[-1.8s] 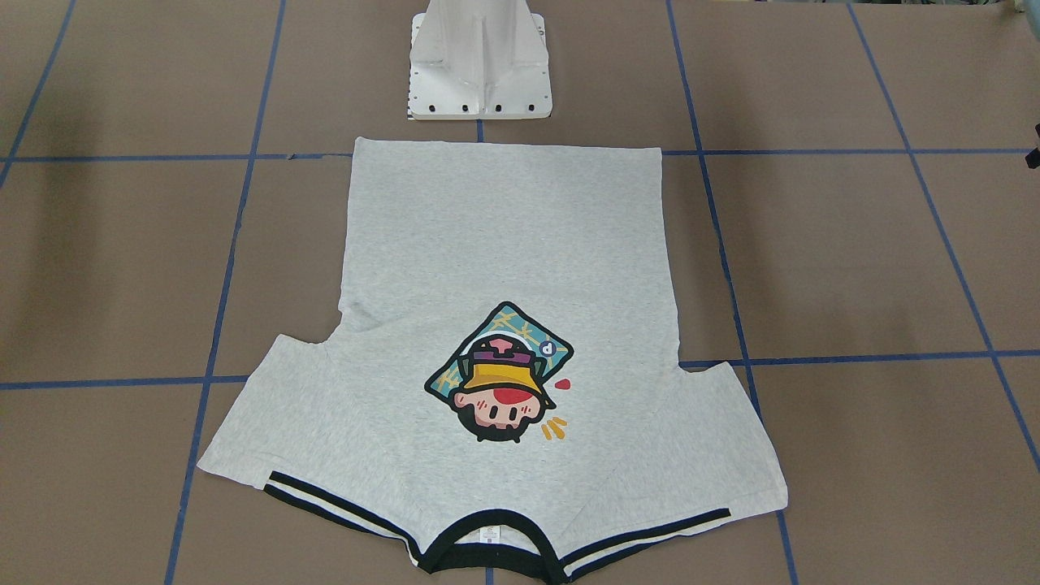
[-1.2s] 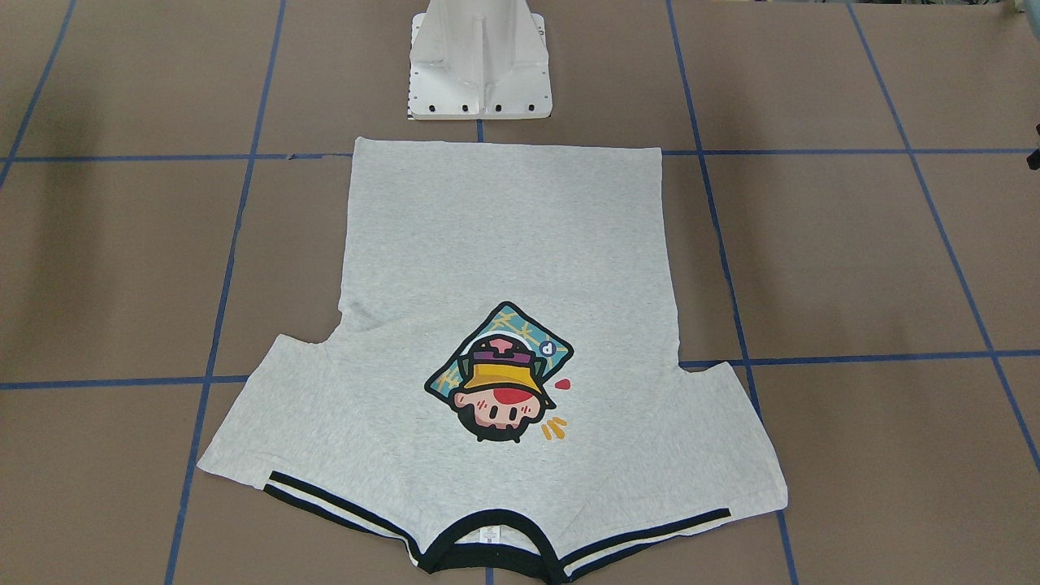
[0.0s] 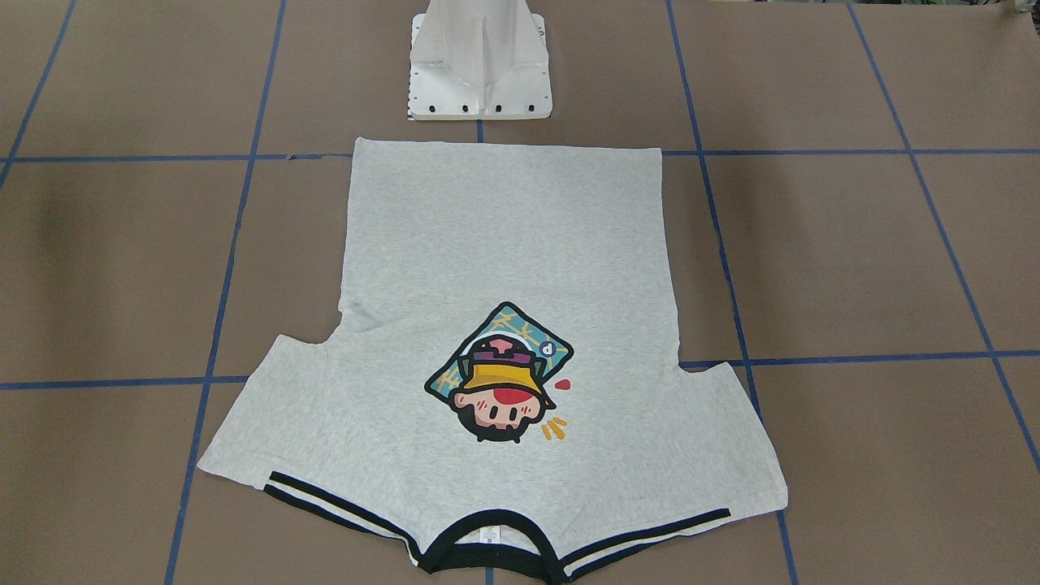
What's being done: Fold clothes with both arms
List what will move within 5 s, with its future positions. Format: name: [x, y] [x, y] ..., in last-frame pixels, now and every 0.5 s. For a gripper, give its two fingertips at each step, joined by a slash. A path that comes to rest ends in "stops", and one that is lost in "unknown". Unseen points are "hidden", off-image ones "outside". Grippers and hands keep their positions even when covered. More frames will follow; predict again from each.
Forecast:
robot's right gripper: outside outside [161, 459]/[89, 479] [248, 473]/[188, 485] [243, 472]/[186, 481] [234, 473]/[191, 479] [228, 474]/[199, 478] [217, 474]/[209, 475] [215, 474]/[214, 474] [253, 469]/[253, 469] [341, 463]/[341, 463]

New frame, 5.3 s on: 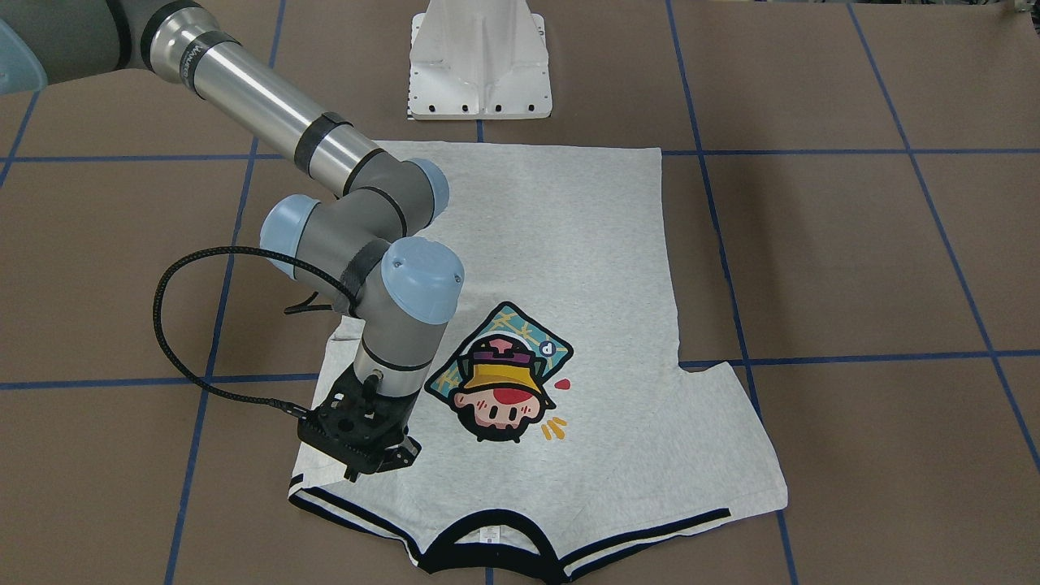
robot's left gripper: outside outside outside outside [1031, 320]/[966, 303] [838, 389]/[799, 386] [767, 450]/[731, 451] [799, 489]/[764, 492] [809, 507]/[775, 510] [795, 506]/[764, 508] [780, 499]/[754, 501]
robot's right gripper: [353, 475]/[353, 475] [350, 489]/[349, 489] [389, 491]/[345, 475] [311, 444]/[227, 441] [94, 353]/[4, 370] [59, 332]/outside stops

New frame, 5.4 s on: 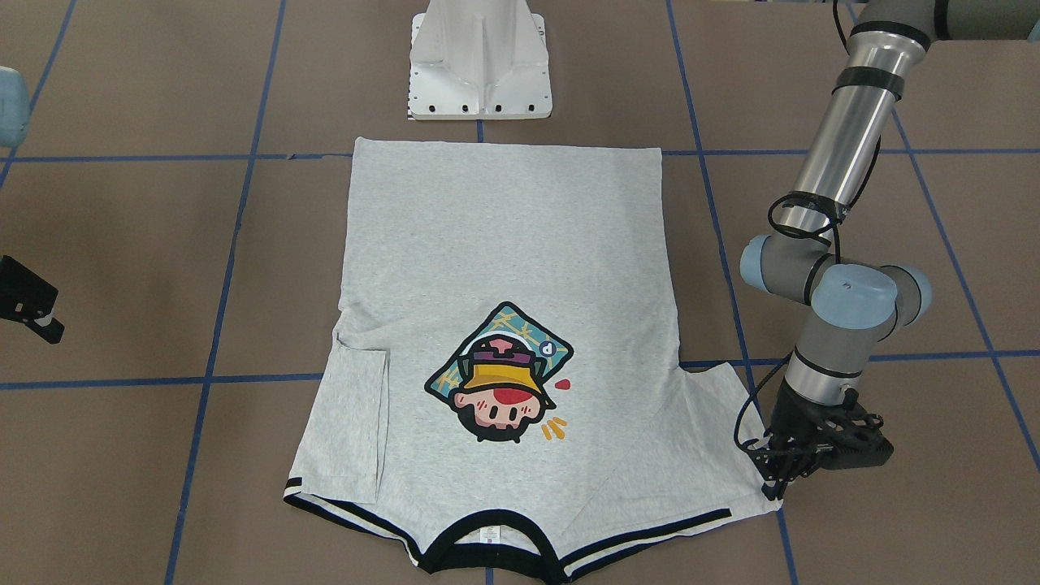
robot's left gripper: [772, 500]/[763, 501] [758, 503]/[755, 503] [718, 510]/[715, 510] [640, 490]/[637, 491] [630, 490]/[622, 492] [669, 432]/[616, 433] [692, 314]/[631, 305] [669, 193]/[621, 186] [638, 153]/[611, 155] [659, 151]/[633, 155] [664, 155]/[638, 159]
robot's right gripper: [57, 337]/outside [57, 337]/outside [56, 338]/outside [55, 339]/outside [56, 349]/outside [115, 336]/[36, 346] [294, 241]/[232, 243] [359, 142]/[310, 141] [359, 115]/[315, 112] [363, 111]/[319, 109] [365, 109]/[320, 107]

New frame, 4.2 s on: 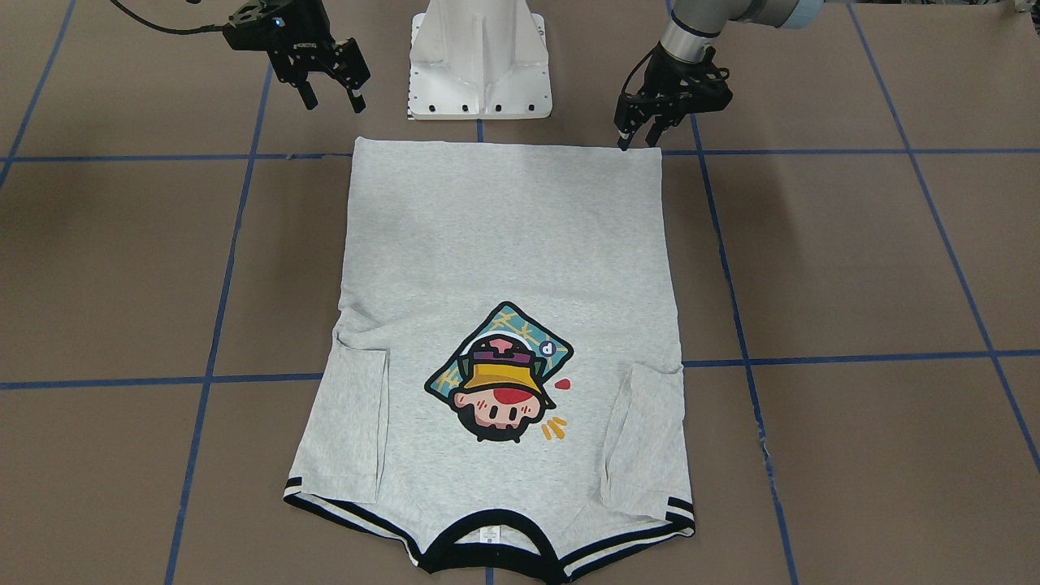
robot's left gripper: [645, 150]/[619, 153] [662, 153]/[636, 157] [665, 155]/[639, 160] [663, 156]/[637, 161] [657, 159]/[639, 162] [654, 160]/[642, 162] [644, 157]/[643, 157] [633, 142]/[632, 142] stops
robot's right gripper: [360, 113]/[316, 111] [364, 110]/[319, 108] [365, 109]/[320, 107] [365, 109]/[320, 107] [365, 109]/[320, 108] [365, 109]/[320, 108] [366, 109]/[326, 105] [367, 128]/[334, 118] [376, 134]/[342, 124] [381, 141]/[348, 131] [375, 153]/[343, 143]

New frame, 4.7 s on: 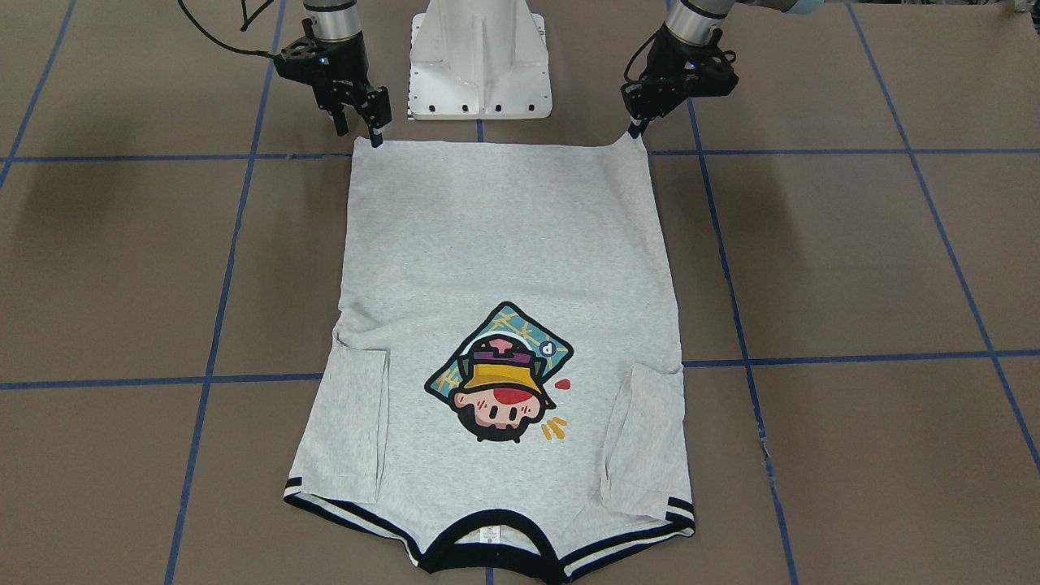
grey cartoon-print T-shirt: [501, 359] [501, 359] [501, 359] [501, 359] [501, 359] [501, 359] [501, 359] [501, 359] [501, 359] [495, 351] [489, 323]
robot's left gripper: [631, 141]/[630, 141] [631, 140]/[630, 141] [631, 141]/[630, 141] [631, 141]/[630, 141] [630, 141]/[630, 141] [628, 140]/[627, 140] [625, 140]/[625, 140] [625, 140]/[624, 140] [625, 140]/[624, 140] [625, 139]/[624, 139] [625, 75]/[624, 75]
robot's right gripper: [377, 148]/[345, 138] [376, 156]/[346, 146] [384, 162]/[359, 154] [376, 162]/[364, 158] [379, 157]/[365, 154] [377, 152]/[362, 148] [375, 148]/[361, 144] [374, 148]/[360, 144] [371, 148]/[361, 145] [357, 139]/[356, 138] [317, 48]/[316, 48]

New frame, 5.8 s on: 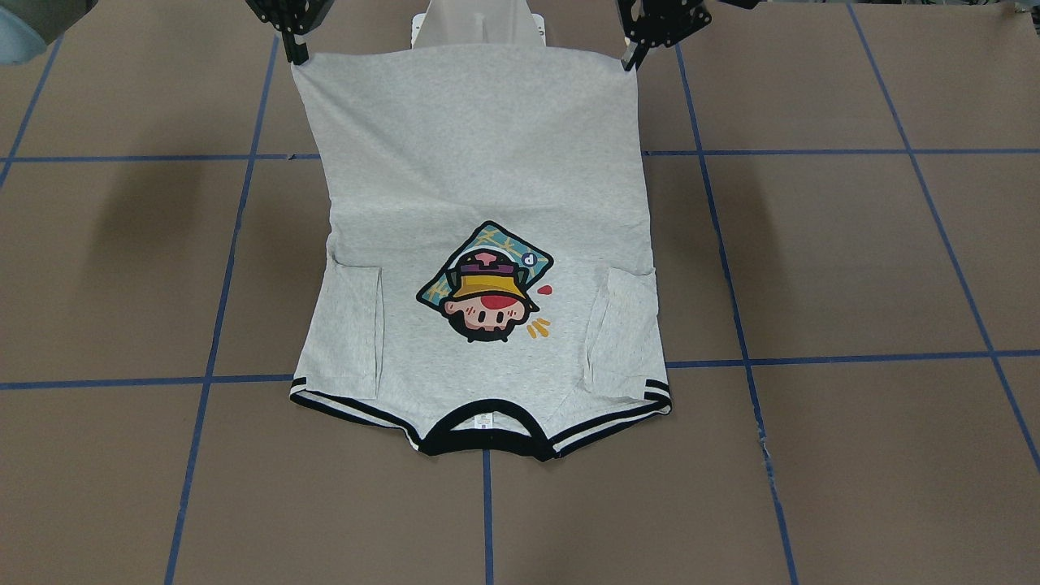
grey cartoon-print T-shirt: [483, 252] [485, 283] [488, 314] [490, 333] [491, 337] stops
robot's left gripper: [625, 75]/[624, 75] [648, 205]/[646, 205] [659, 313]/[658, 313] [677, 391]/[676, 391] [674, 409]/[672, 409] [683, 405]/[663, 406] [704, 333]/[643, 325] [674, 261]/[622, 254] [667, 255]/[621, 251] [666, 259]/[625, 256] [654, 258]/[628, 256]
robot's right gripper: [302, 69]/[301, 69] [325, 214]/[324, 214] [309, 318]/[308, 318] [299, 373]/[298, 373] [301, 388]/[300, 387] [307, 390]/[293, 385] [323, 374]/[263, 359] [325, 367]/[263, 353] stops

